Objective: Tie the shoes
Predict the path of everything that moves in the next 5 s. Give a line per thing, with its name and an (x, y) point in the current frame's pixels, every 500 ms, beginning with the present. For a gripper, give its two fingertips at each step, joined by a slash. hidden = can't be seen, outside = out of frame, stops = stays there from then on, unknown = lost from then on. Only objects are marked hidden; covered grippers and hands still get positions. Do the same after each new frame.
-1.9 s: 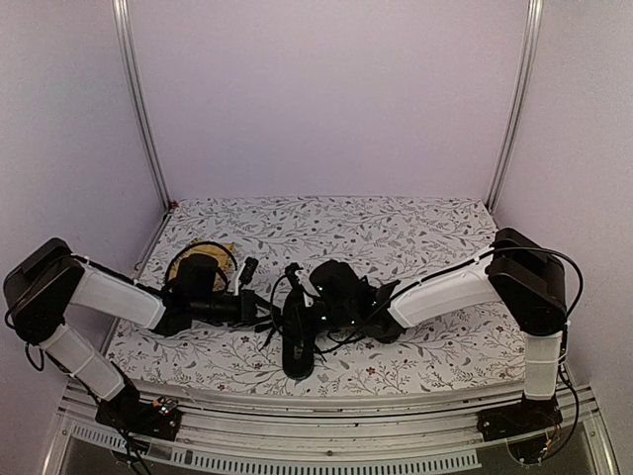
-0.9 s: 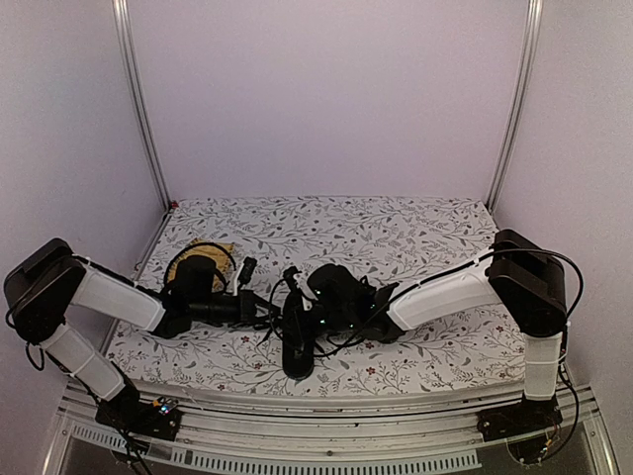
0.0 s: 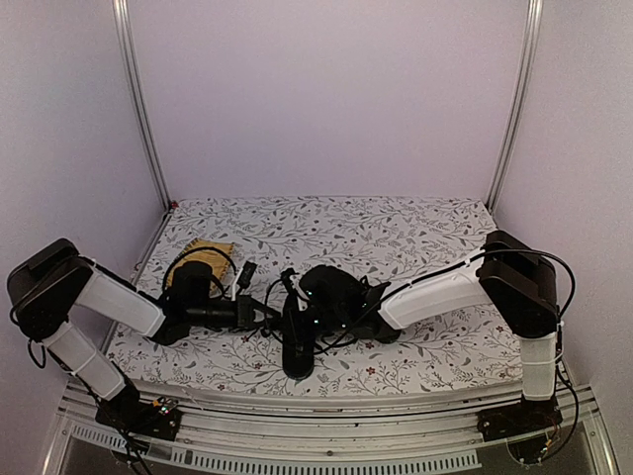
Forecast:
robot's left gripper: (280, 317)/(280, 317) (266, 297)/(273, 297) (270, 308)/(279, 308) (253, 299)/(265, 299) (265, 307)/(275, 305) (283, 324)/(287, 322) (290, 327)/(290, 327) (296, 328)/(296, 328) (283, 323)/(284, 323) (287, 324)/(288, 324) (288, 325)/(289, 324)
robot's right gripper: (280, 325)/(280, 325) (282, 325)/(282, 325) (284, 323)/(284, 323) (297, 327)/(298, 327) (302, 335)/(302, 335) (302, 335)/(302, 335) (303, 335)/(303, 334) (307, 327)/(308, 327) (313, 351)/(326, 345) (309, 342)/(317, 337) (312, 341)/(312, 341)

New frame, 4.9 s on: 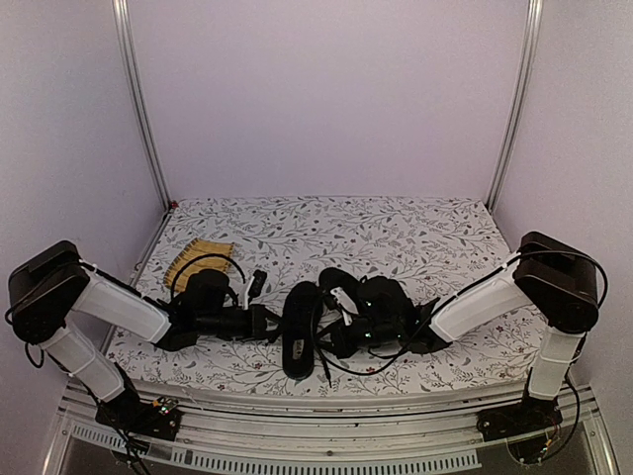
robot's left gripper: (288, 325)/(288, 325) (268, 308)/(280, 306) (278, 318)/(285, 318) (280, 318)/(286, 318) (284, 320)/(289, 319) (286, 320)/(287, 320) (285, 314)/(285, 314) (282, 315)/(284, 315) (264, 333)/(277, 331) (269, 322)/(279, 318) (269, 317)/(279, 309)
robot's right gripper: (312, 341)/(312, 341) (309, 332)/(309, 332) (309, 333)/(310, 333) (309, 333)/(310, 333) (309, 333)/(310, 333) (305, 330)/(305, 330) (296, 329)/(297, 329) (290, 319)/(290, 319) (306, 324)/(307, 324) (312, 338)/(312, 338) (304, 337)/(304, 337)

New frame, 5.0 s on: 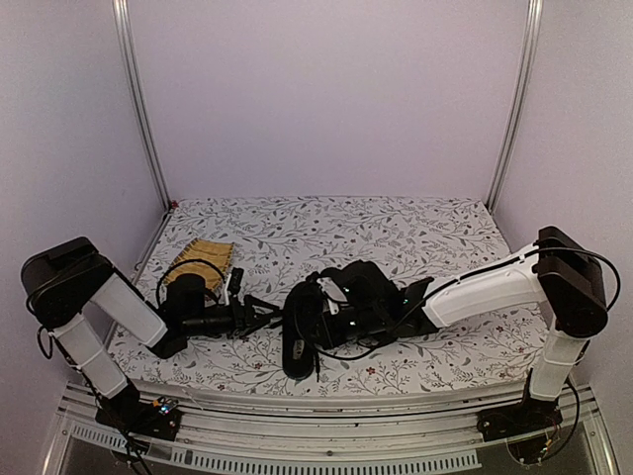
robot's left gripper: (269, 318)/(279, 310) (279, 305)/(280, 304) (281, 308)/(281, 308) (278, 313)/(278, 313) (276, 324)/(277, 324) (269, 333)/(275, 329) (263, 328)/(270, 326) (270, 328)/(275, 327) (274, 329)/(278, 328) (280, 326)/(281, 326) (279, 317)/(280, 317)
robot's right gripper: (304, 337)/(305, 337) (303, 344)/(303, 344) (287, 350)/(288, 349) (285, 339)/(286, 339) (293, 329)/(293, 330) (296, 334)/(297, 334) (296, 335)/(297, 335) (296, 335)/(296, 335) (296, 335)/(296, 335) (296, 335)/(296, 335) (299, 330)/(299, 330)

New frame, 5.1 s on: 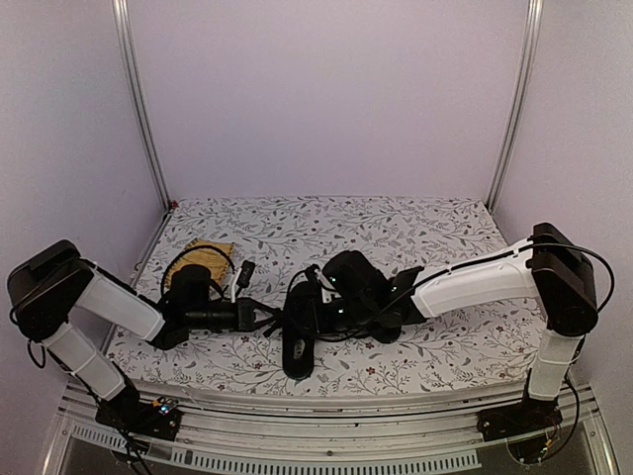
robot's left gripper: (279, 314)/(279, 314) (281, 319)/(281, 319) (280, 322)/(280, 322) (281, 322)/(281, 322) (281, 323)/(281, 323) (278, 321)/(282, 322) (266, 300)/(275, 301) (259, 298)/(269, 297) (250, 271)/(258, 271) (279, 298)/(283, 299) (286, 307)/(289, 308)
robot's right gripper: (299, 328)/(299, 328) (288, 324)/(289, 324) (280, 325)/(280, 325) (281, 323)/(282, 323) (287, 322)/(288, 322) stops

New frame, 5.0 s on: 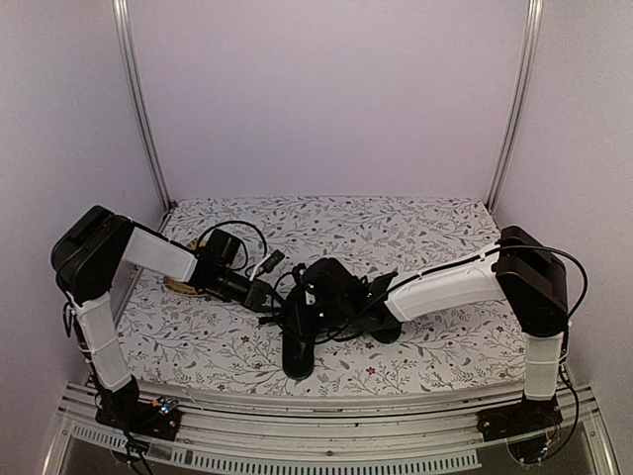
robot's left gripper: (286, 308)/(289, 309) (287, 317)/(288, 318) (289, 312)/(290, 313) (291, 317)/(291, 318) (290, 321)/(291, 322) (291, 323)/(291, 323) (289, 319)/(289, 319) (287, 315)/(287, 315) stops
robot's right gripper: (290, 322)/(290, 322) (291, 322)/(292, 322) (292, 322)/(293, 322) (293, 322)/(293, 322) (295, 323)/(295, 323) (295, 323)/(296, 323) (293, 322)/(298, 321) (299, 317)/(313, 315) (267, 320)/(287, 312) (267, 337)/(287, 325) (274, 336)/(285, 329)

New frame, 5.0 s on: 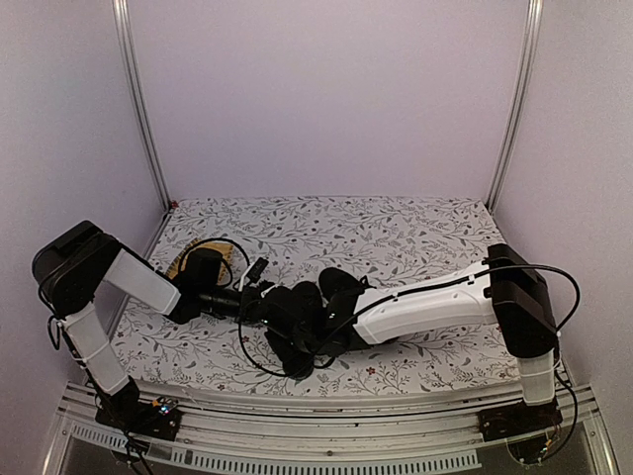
robot's left gripper: (284, 314)/(284, 313) (284, 313)/(284, 313) (283, 314)/(283, 314) (279, 315)/(280, 315) (277, 316)/(277, 316) (277, 310)/(282, 308) (293, 299)/(300, 297) (299, 309)/(305, 308) (298, 310)/(298, 310) (289, 312)/(289, 312) (273, 311)/(274, 311)
robot's right gripper: (275, 335)/(285, 329) (283, 331)/(283, 331) (298, 318)/(298, 318) (314, 319)/(315, 318) (332, 315)/(333, 315) (334, 315)/(335, 315) (331, 314)/(332, 314) (331, 314)/(332, 314) (337, 316)/(337, 316) (340, 316)/(340, 316) (343, 320)/(344, 320)

